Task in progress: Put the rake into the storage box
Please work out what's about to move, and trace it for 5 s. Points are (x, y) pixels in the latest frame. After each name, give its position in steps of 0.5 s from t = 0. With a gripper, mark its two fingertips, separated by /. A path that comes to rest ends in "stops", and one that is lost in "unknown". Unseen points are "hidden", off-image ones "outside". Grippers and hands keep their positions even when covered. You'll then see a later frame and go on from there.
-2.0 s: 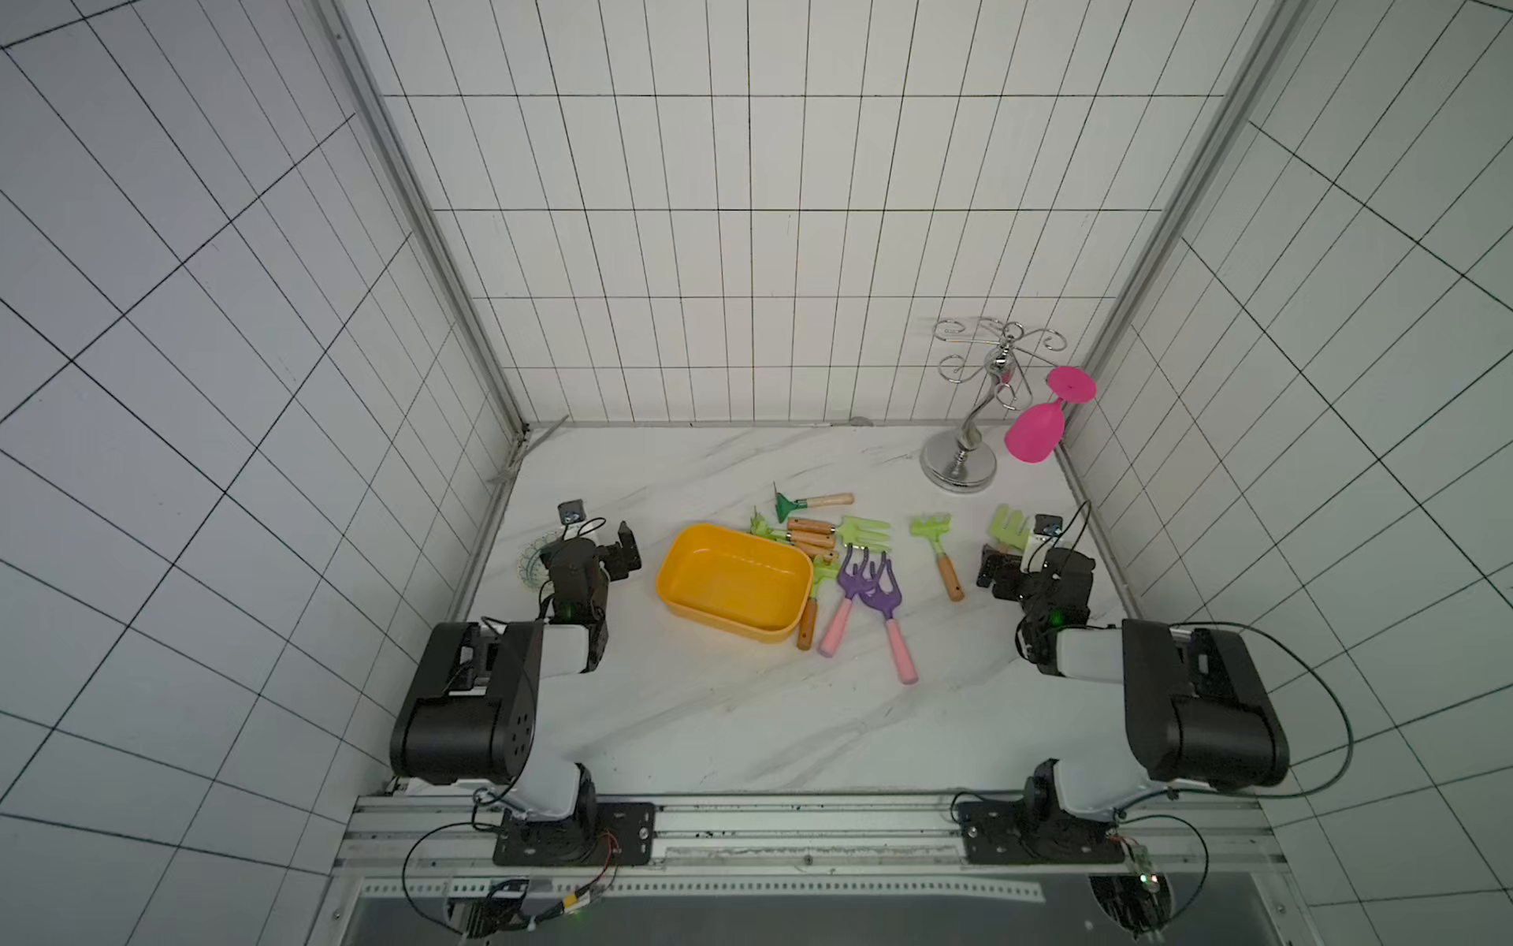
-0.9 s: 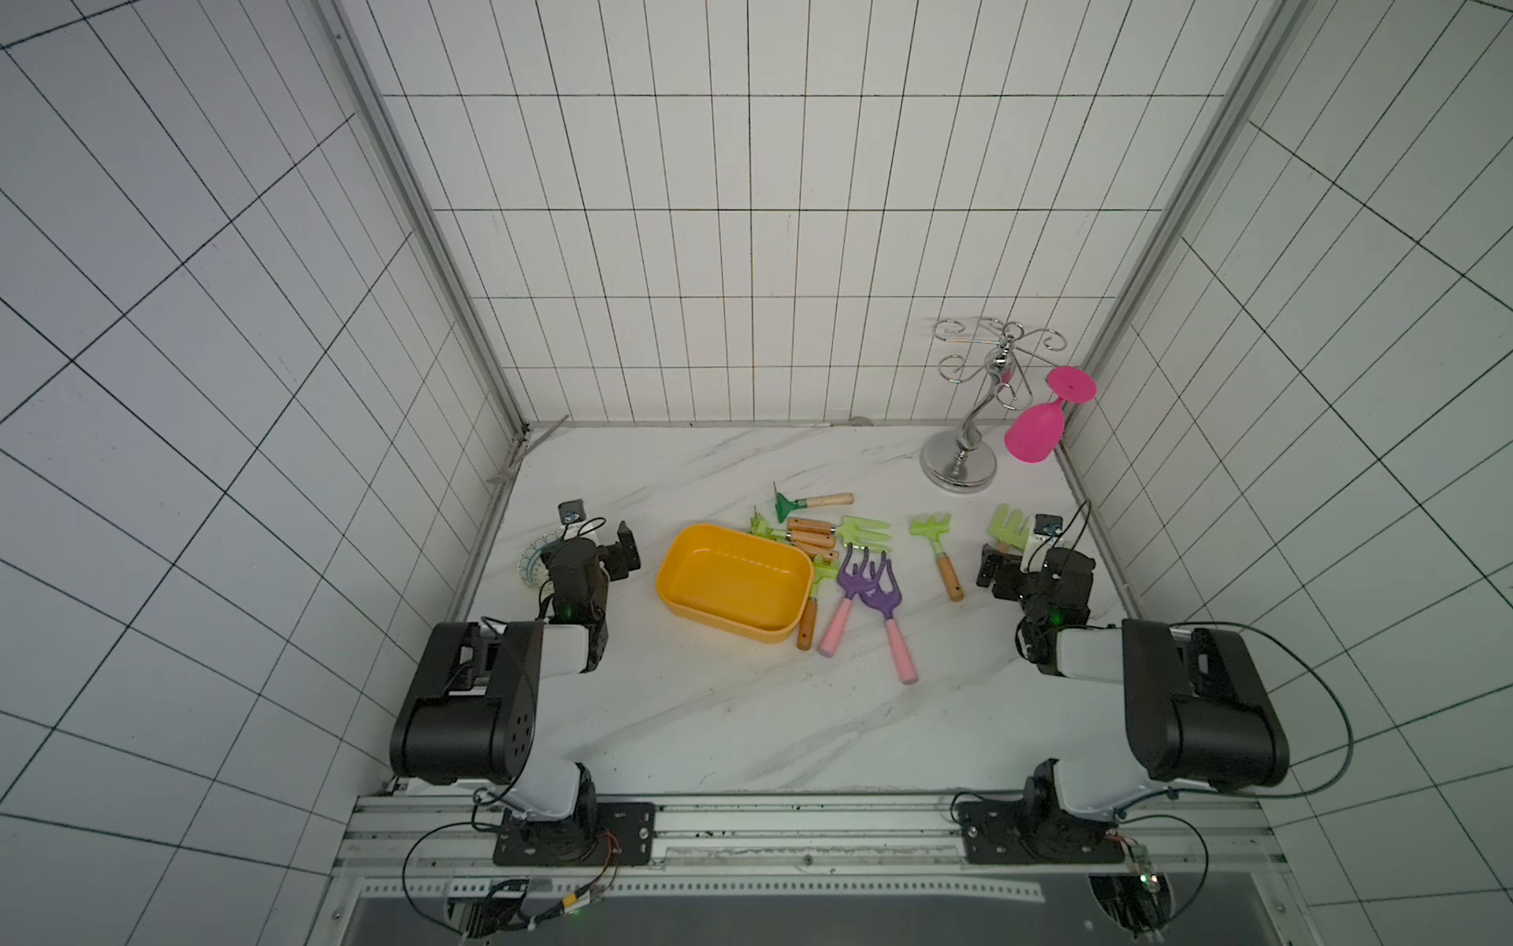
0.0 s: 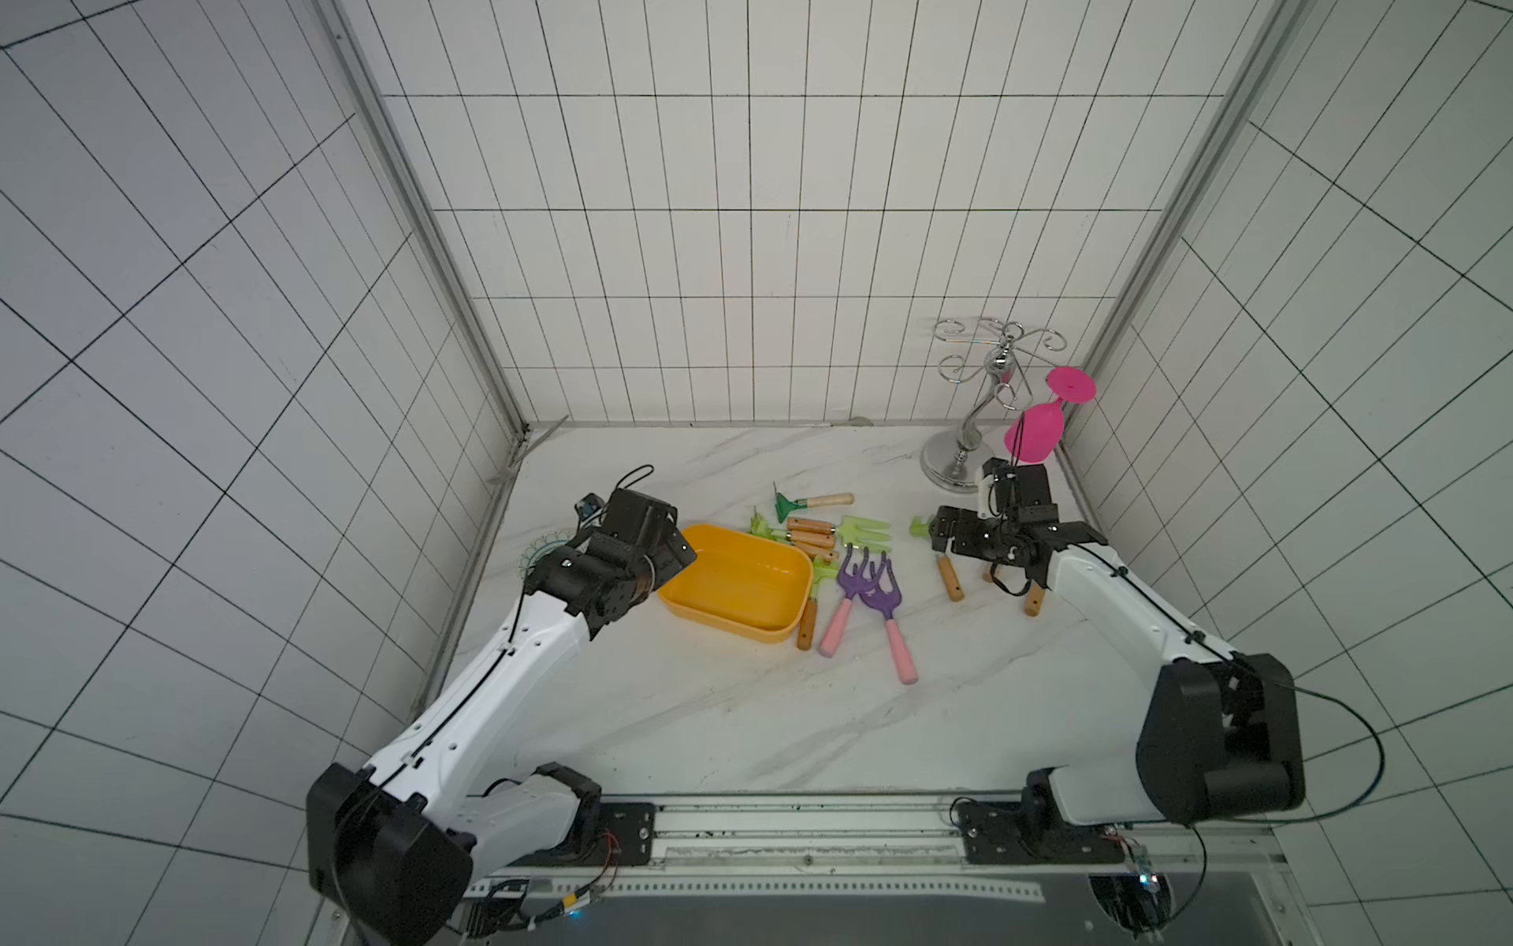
robot's left gripper: (627, 583)/(677, 544) (676, 645)/(715, 595) (687, 625)/(713, 601) (677, 593)/(690, 588) (659, 591)/(688, 589) (681, 616)/(711, 600) (684, 605)/(690, 603) (679, 587)/(682, 587) (660, 589)/(677, 594) (642, 561)/(689, 570) (658, 537)/(706, 544)
robot's right gripper: (930, 528)/(984, 538) (906, 553)/(958, 562) (907, 543)/(961, 551) (912, 560)/(966, 568) (935, 552)/(989, 563) (926, 547)/(976, 559) (926, 552)/(975, 565) (931, 557)/(979, 568) (930, 563)/(973, 570) (930, 559)/(963, 562) (929, 562)/(949, 563)

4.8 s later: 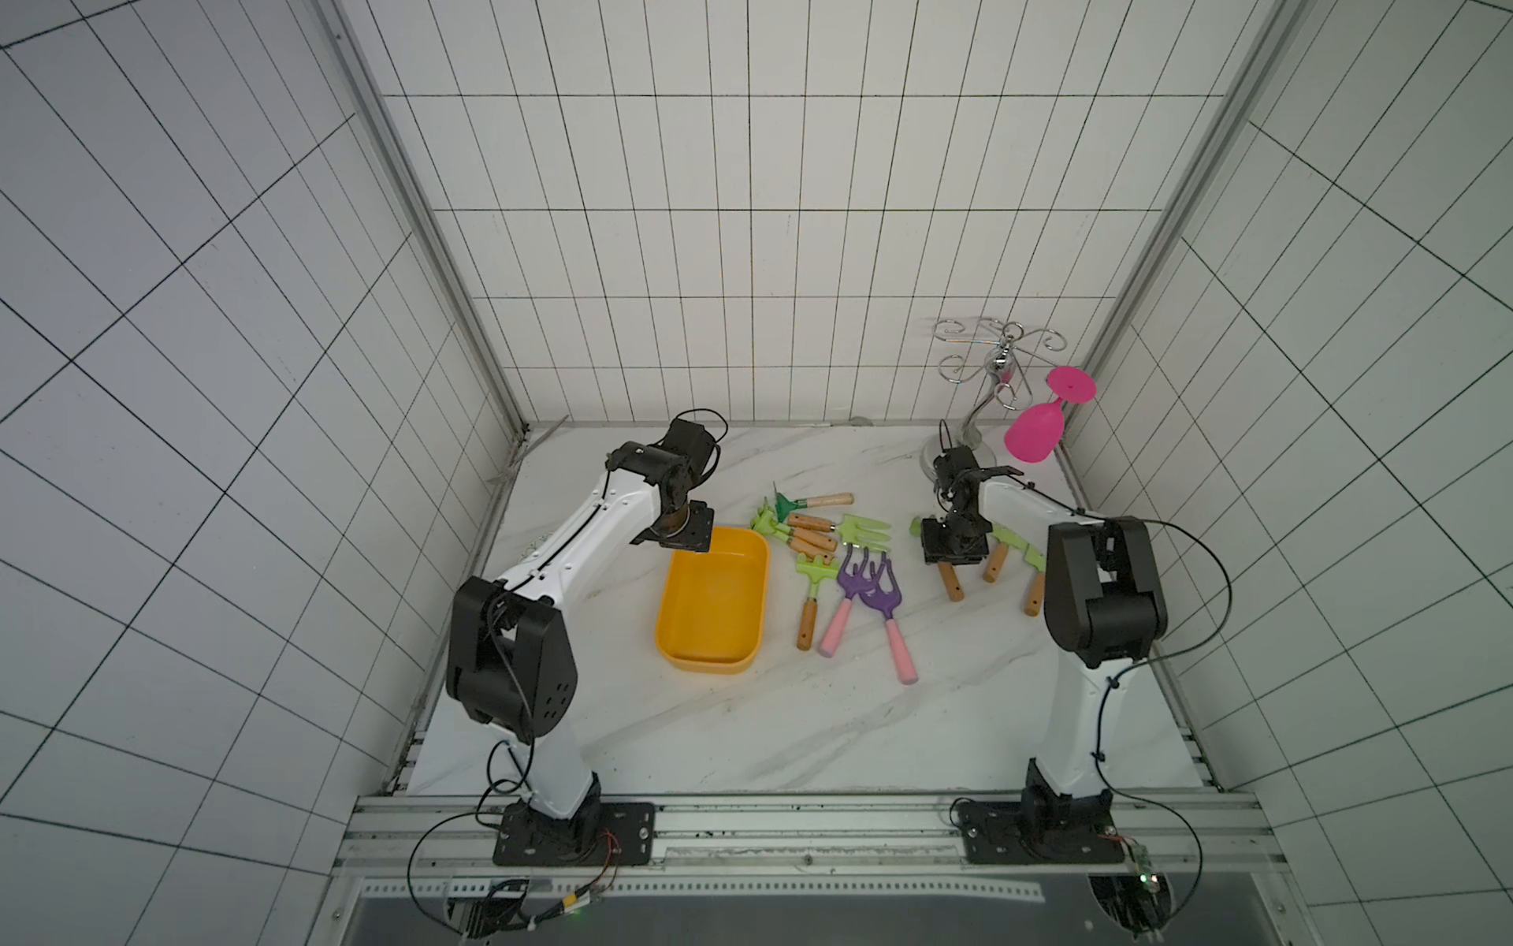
light green rake with wooden handle: (939, 553) (939, 553) (924, 516) (901, 491) (886, 479) (881, 475) (864, 480) (798, 501) (742, 549) (729, 575) (724, 582)
robot's left gripper: (648, 537)/(696, 543) (679, 542)/(727, 552) (741, 531)/(787, 544) (813, 520)/(849, 524) (850, 521)/(884, 525) (860, 527)/(892, 533) (868, 535)/(878, 537) (801, 556)/(810, 554) (746, 601)/(753, 595) (741, 628)/(749, 621) (725, 625)/(742, 609)
robot's right gripper: (927, 561)/(953, 562) (932, 563)/(946, 564) (924, 556)/(937, 558) (886, 489)/(900, 491) (878, 485)/(892, 488) (869, 482)/(882, 485) (857, 486)/(881, 491) (859, 493)/(917, 490) (883, 527)/(939, 528) (885, 534)/(940, 536) (881, 543)/(935, 545)

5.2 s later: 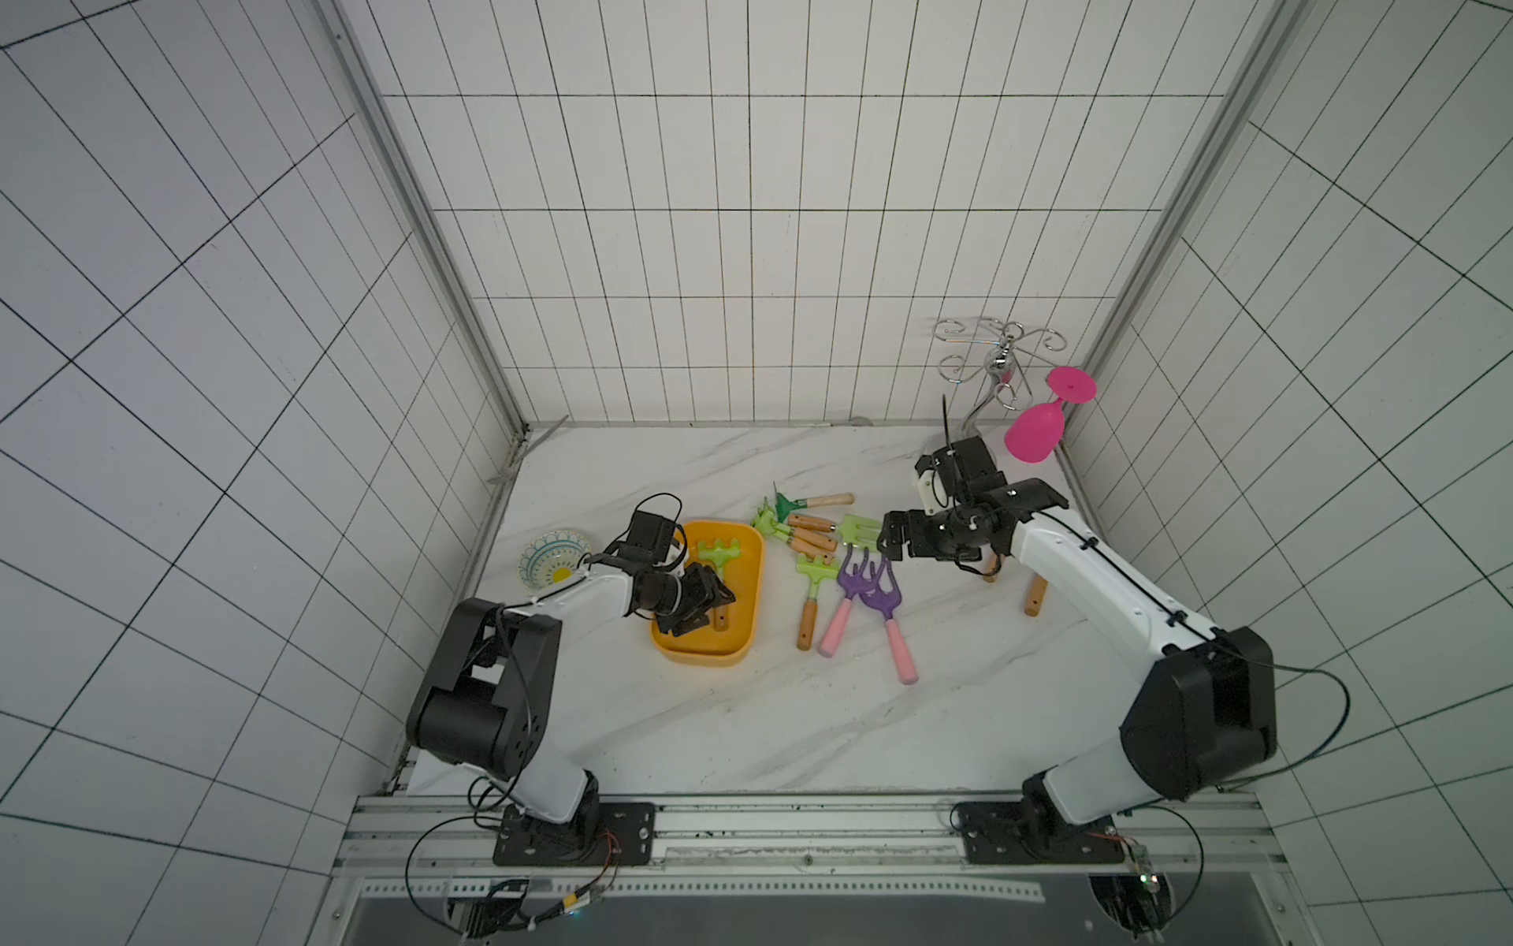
light green rake with wooden handle: (811, 603) (811, 603) (811, 603) (811, 603) (811, 603) (811, 603) (811, 603) (811, 605) (814, 598) (818, 566) (806, 522)
robot's left gripper: (710, 619)/(734, 600) (728, 610)/(747, 604) (715, 609)/(735, 603) (671, 545)/(705, 543) (643, 569)/(666, 566) (650, 588)/(663, 584) (637, 581)/(662, 572) (632, 565)/(660, 557) (644, 567)/(672, 560) (710, 544)/(743, 536) (776, 544)/(799, 539)
robot's right gripper: (879, 545)/(933, 547) (878, 549)/(928, 551) (878, 549)/(927, 551) (875, 555)/(922, 557) (838, 586)/(880, 581) (796, 599)/(834, 591) (800, 611)/(830, 605) (803, 608)/(819, 605) (810, 614)/(822, 612) (805, 536)/(817, 534) (800, 512)/(813, 511)

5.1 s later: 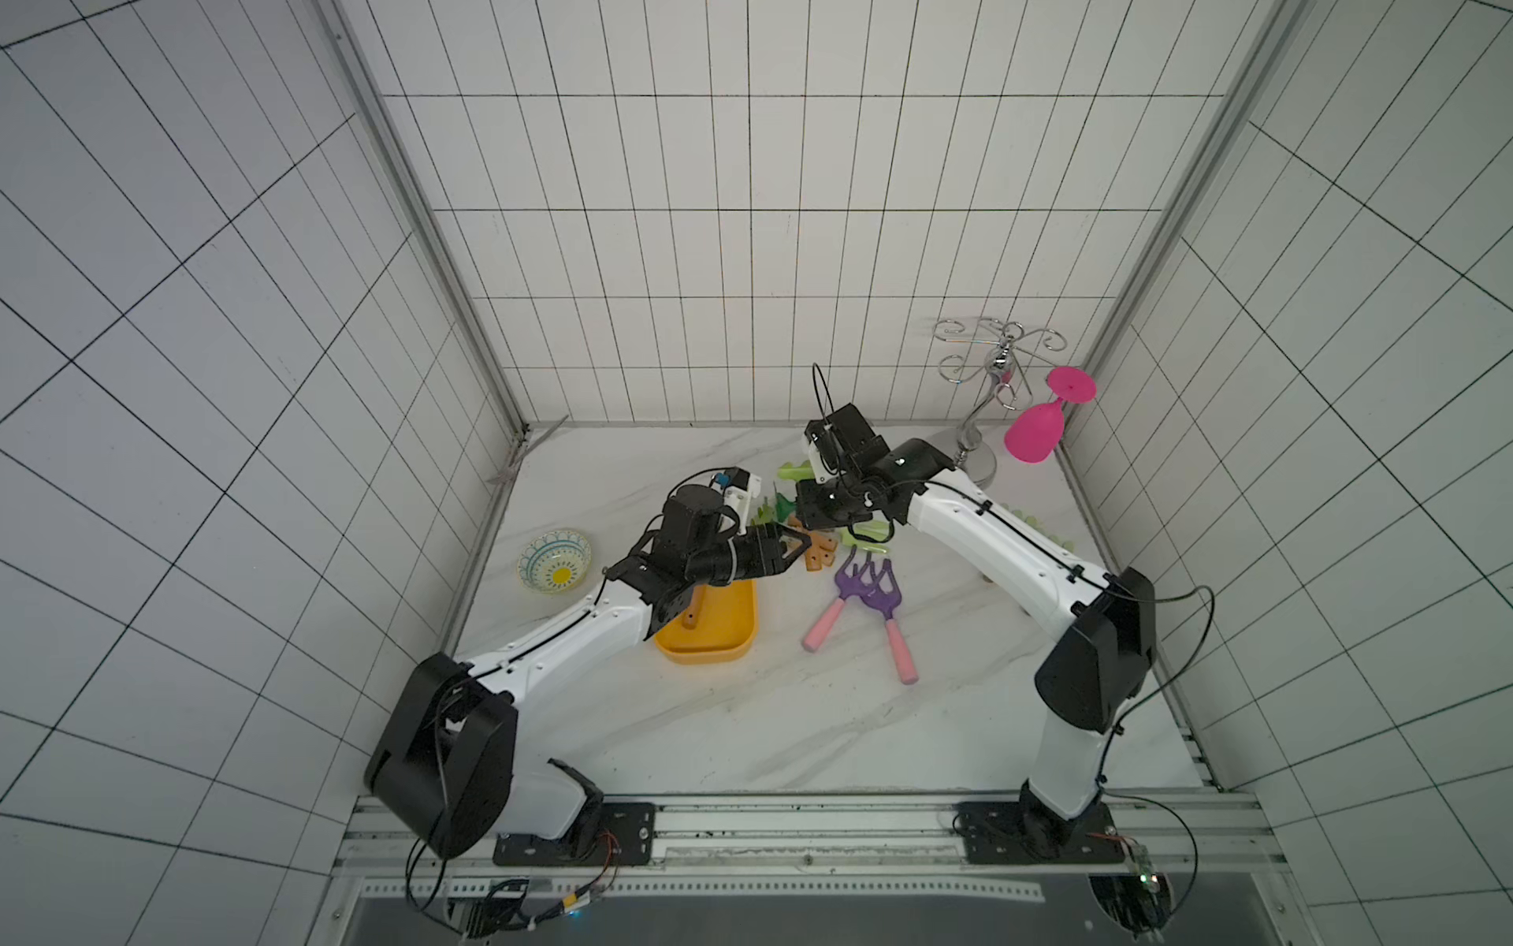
light green rake with wooden handle: (804, 513) (801, 506) (799, 506) (769, 514) (723, 553) (724, 582) stops
robot's left gripper: (787, 545)/(809, 541) (802, 552)/(819, 548) (810, 552)/(818, 551) (779, 559)/(787, 557) (730, 601)/(739, 597) (725, 625)/(734, 620) (730, 614)/(741, 607) (712, 608)/(738, 596) (709, 548)/(743, 546) (706, 551)/(741, 552) (698, 555)/(734, 556)
robot's right gripper: (801, 512)/(814, 510) (802, 507)/(814, 507) (800, 507)/(811, 506) (791, 507)/(834, 503) (851, 553)/(896, 549) (876, 567)/(922, 568) (872, 575)/(917, 574) (887, 556)/(934, 559) (994, 541)/(1037, 564) (983, 538)/(1022, 555) (983, 543)/(1020, 557)

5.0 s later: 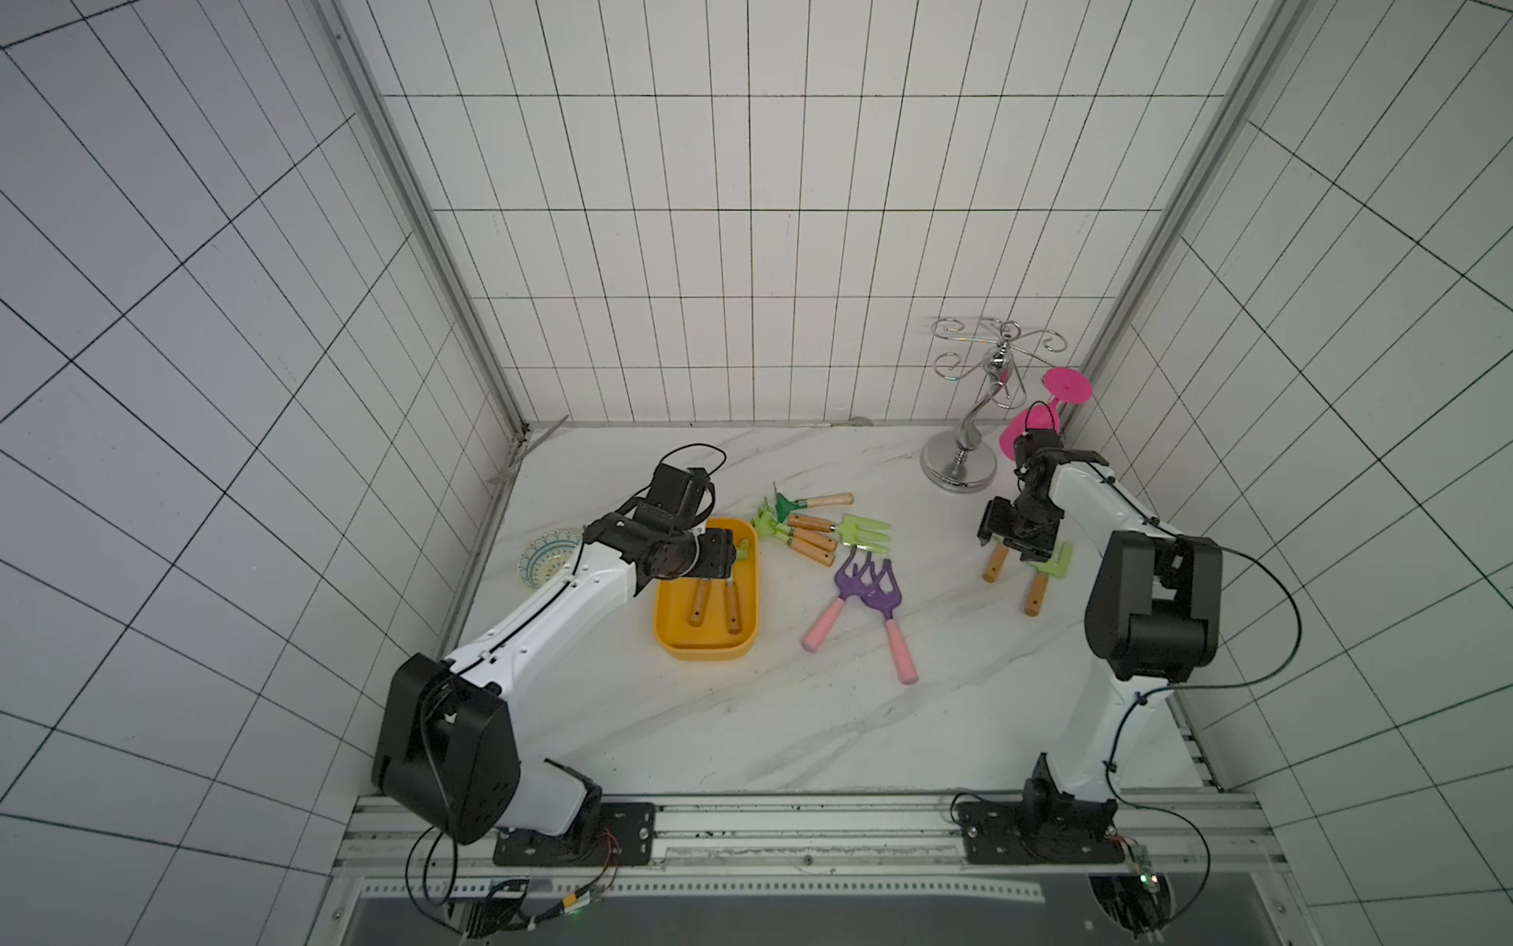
light green fork with wooden handle: (1002, 542) (1002, 542) (983, 538) (947, 523) (849, 464) (828, 469) (807, 474) (779, 495) (742, 537) (705, 579) (689, 594)
robot's left gripper: (698, 555)/(734, 556) (698, 560)/(733, 562) (696, 564)/(732, 565) (721, 561)/(754, 560) (796, 526)/(808, 523) (819, 522)/(828, 524) (819, 513)/(822, 513) (777, 549)/(786, 549) (699, 606)/(713, 605) (684, 624)/(697, 625) (684, 621)/(697, 622)
robot's right gripper: (983, 543)/(1020, 557) (983, 556)/(1011, 568) (985, 567)/(997, 572) (938, 539)/(951, 544) (840, 487)/(847, 489) (807, 484)/(810, 486) (797, 490)/(800, 491) (835, 493)/(858, 499) (967, 525)/(1012, 545) (989, 558)/(1035, 583) (994, 563)/(1039, 590)

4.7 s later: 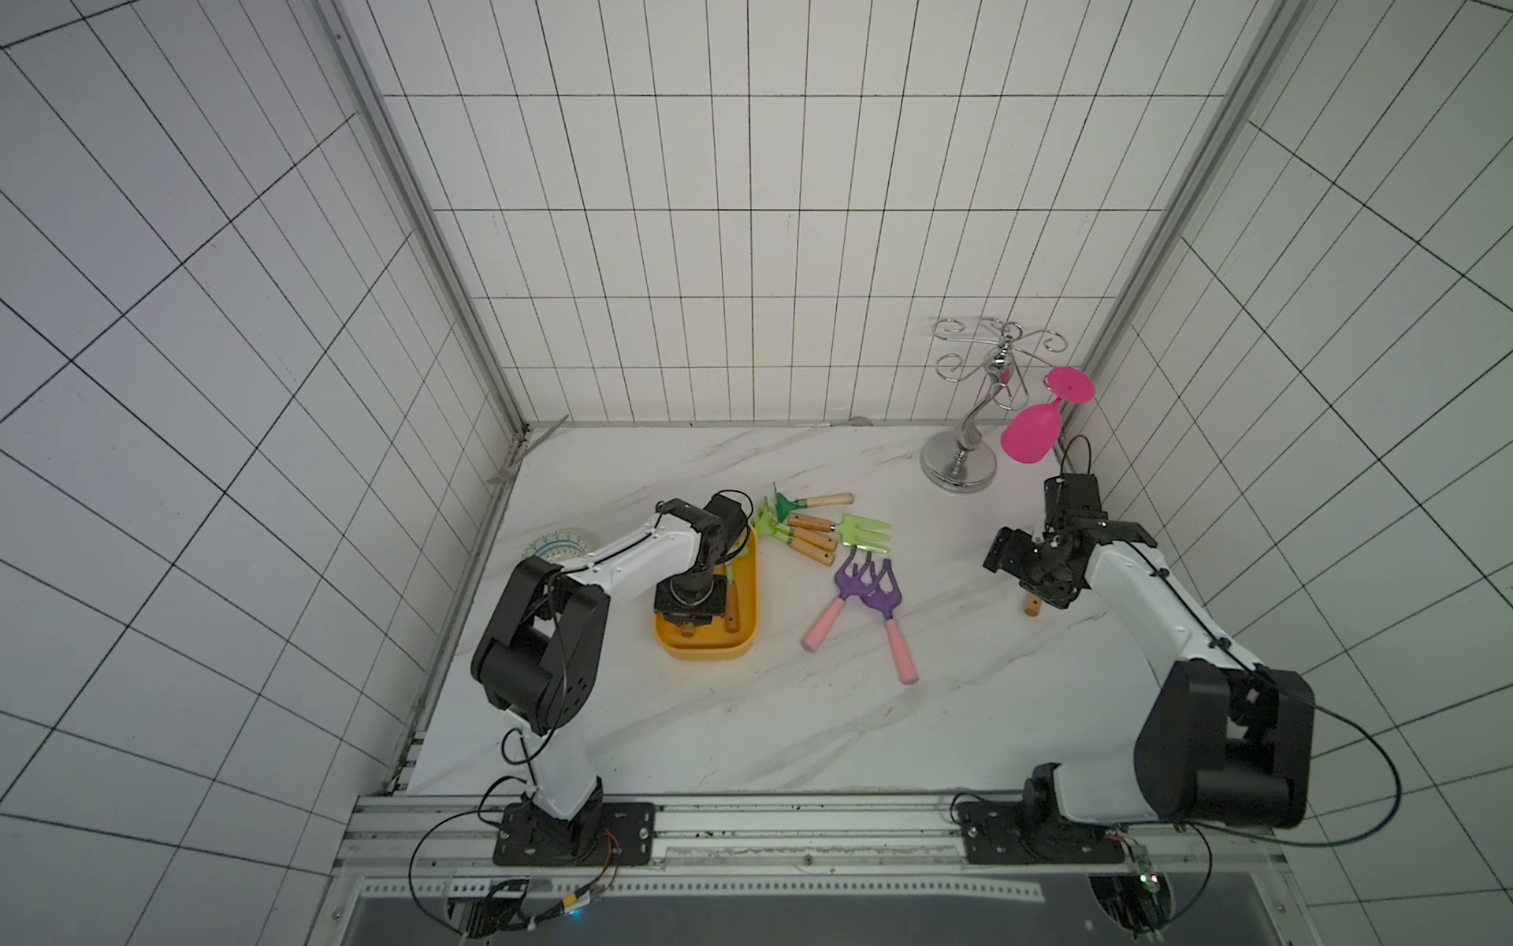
light green fork with wooden handle: (1043, 575) (1043, 575) (1043, 575) (1042, 574) (1041, 574) (1040, 573) (1054, 576) (1044, 568) (963, 527) (856, 466) (821, 456)
robot's left gripper: (683, 624)/(696, 625) (680, 621)/(694, 620) (681, 627)/(695, 625) (674, 633)/(703, 628) (680, 556)/(715, 552) (703, 548)/(738, 547) (706, 548)/(741, 547) (707, 554)/(741, 554) (748, 553)/(778, 553) (792, 531)/(806, 527) (807, 510)/(816, 509)
robot's right gripper: (987, 562)/(1033, 588) (995, 563)/(1039, 591) (994, 567)/(1038, 594) (994, 570)/(1039, 598) (1018, 581)/(1061, 613) (1028, 592)/(1063, 621) (1035, 589)/(1059, 608) (1040, 594)/(1052, 602) (953, 542)/(963, 549) (845, 485)/(849, 488) (810, 486)/(812, 488)

